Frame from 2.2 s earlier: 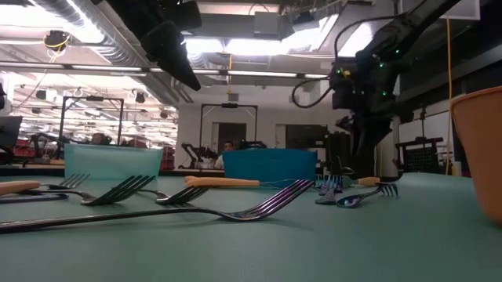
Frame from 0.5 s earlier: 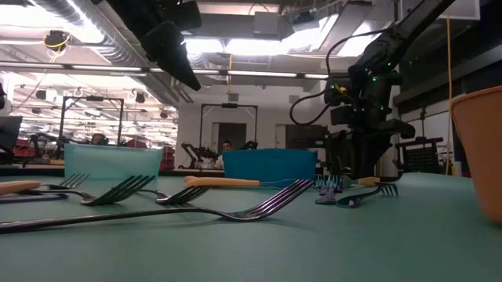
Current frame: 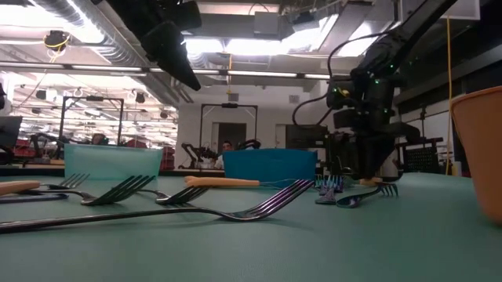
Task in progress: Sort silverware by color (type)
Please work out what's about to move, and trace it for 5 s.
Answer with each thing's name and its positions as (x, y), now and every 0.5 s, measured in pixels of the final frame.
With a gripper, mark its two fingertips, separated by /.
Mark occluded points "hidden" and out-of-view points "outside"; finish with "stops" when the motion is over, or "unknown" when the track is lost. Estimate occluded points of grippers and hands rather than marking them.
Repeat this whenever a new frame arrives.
wooden-handled fork: (368, 182) (370, 183) (373, 183) (379, 177) (382, 160) (383, 130) (411, 97) (464, 76) hidden hidden hidden
robot's right gripper: (367, 179)/(361, 179) (371, 190)/(365, 189) (369, 190)/(367, 190) (375, 184)/(374, 184) (388, 167)/(387, 167) (387, 133)/(385, 133) (409, 101)/(408, 101) outside outside outside outside

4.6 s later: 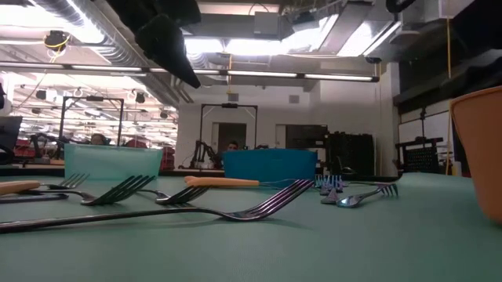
robot's left gripper: (199, 87)/(199, 87) (199, 86)/(199, 86) (199, 86)/(199, 86) (199, 86)/(199, 86) (202, 83)/(203, 83) (202, 84)/(203, 82) (202, 85)/(205, 80) (203, 119)/(202, 113) (179, 158)/(167, 158) (161, 192)/(143, 195) (160, 196)/(142, 199)

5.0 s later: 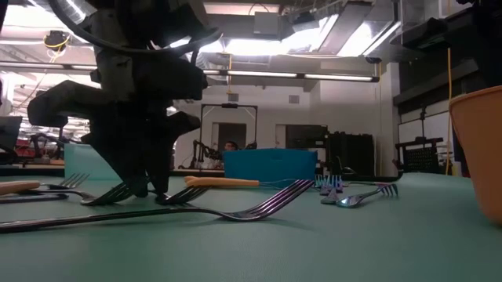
dark metal fork: (161, 194) (159, 193) (160, 187) (184, 160) (203, 116) (173, 107) (150, 110) (125, 118) (106, 135) (108, 146) hidden
robot's left gripper: (160, 196)/(142, 199) (154, 197)/(148, 199) (152, 197)/(152, 197) (186, 158)/(186, 158) (199, 113)/(198, 113) (169, 108)/(168, 108) (149, 111)/(149, 112) (126, 117)/(125, 117) (101, 138)/(101, 139) (112, 152)/(112, 152) (114, 152)/(113, 153)
robot's right gripper: outside outside outside/(485, 90) (464, 75)/(449, 76) (439, 76)/(426, 77) (435, 81)/(423, 82) stops

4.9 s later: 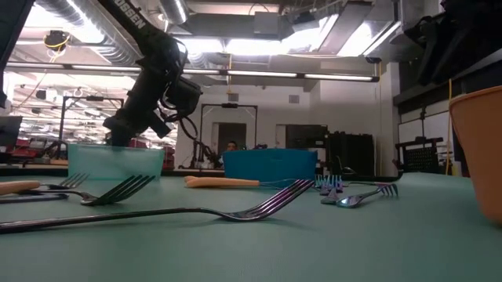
iridescent blue fork: (367, 195) (367, 195) (367, 195) (367, 195) (367, 195) (367, 195) (367, 195) (367, 195) (366, 195) (354, 194) (349, 192)
robot's left gripper: (114, 153)/(113, 153) (114, 152)/(112, 154) (114, 152)/(111, 153) (108, 150)/(106, 151) (116, 139)/(114, 141) (140, 109)/(141, 110) (156, 96)/(156, 96) (160, 92)/(160, 92) stops
robot's right gripper: (434, 81)/(422, 82) (434, 81)/(422, 82) (434, 81)/(422, 82) (422, 67)/(410, 70) (384, 73)/(384, 78) (374, 76)/(379, 84) (378, 119)/(388, 126) (384, 157)/(396, 161) (376, 185)/(389, 188) (365, 188)/(379, 192) (361, 185)/(375, 189)

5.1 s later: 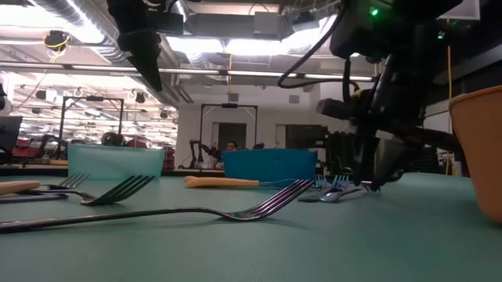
iridescent blue fork: (348, 192) (345, 192) (350, 192) (367, 193) (390, 189) (429, 170) (421, 142) (401, 129) (345, 106) (304, 110) (279, 134)
robot's left gripper: (160, 91)/(160, 91) (160, 91)/(160, 92) (160, 91)/(160, 92) (160, 91)/(160, 92) (163, 90)/(163, 91) (163, 89)/(164, 90) (168, 81)/(170, 81) (181, 67)/(182, 65) (187, 62)/(188, 60) (197, 83)/(198, 82) (200, 96)/(201, 96)
robot's right gripper: (357, 184)/(371, 188) (348, 183)/(361, 187) (352, 197)/(365, 199) (361, 199)/(362, 200) (371, 191)/(371, 191) (401, 174)/(401, 174) (395, 145)/(395, 145) (373, 137)/(373, 137) (319, 103)/(319, 103) (282, 95)/(282, 95) (262, 132)/(262, 132)

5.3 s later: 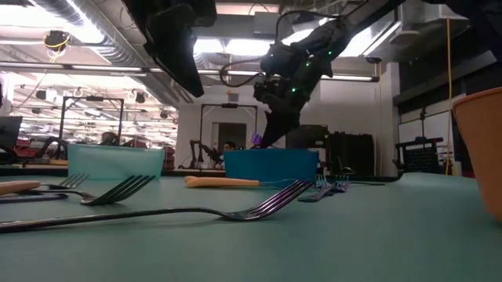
robot's left gripper: (200, 96)/(201, 96) (201, 96)/(202, 95) (201, 96)/(202, 95) (201, 96)/(202, 95) (201, 96)/(202, 95) (201, 96)/(202, 95) (202, 95)/(204, 95) (205, 94)/(207, 93) (161, 110)/(167, 104) (81, 101)/(93, 92) (8, 100)/(29, 93)
robot's right gripper: (262, 147)/(262, 147) (262, 155)/(262, 155) (263, 155)/(263, 155) (262, 155)/(264, 155) (262, 155)/(264, 155) (266, 139)/(269, 139) (291, 81)/(293, 83) (319, 43)/(319, 47) (329, 24)/(327, 29) (333, 19)/(330, 25) (333, 19)/(330, 25)

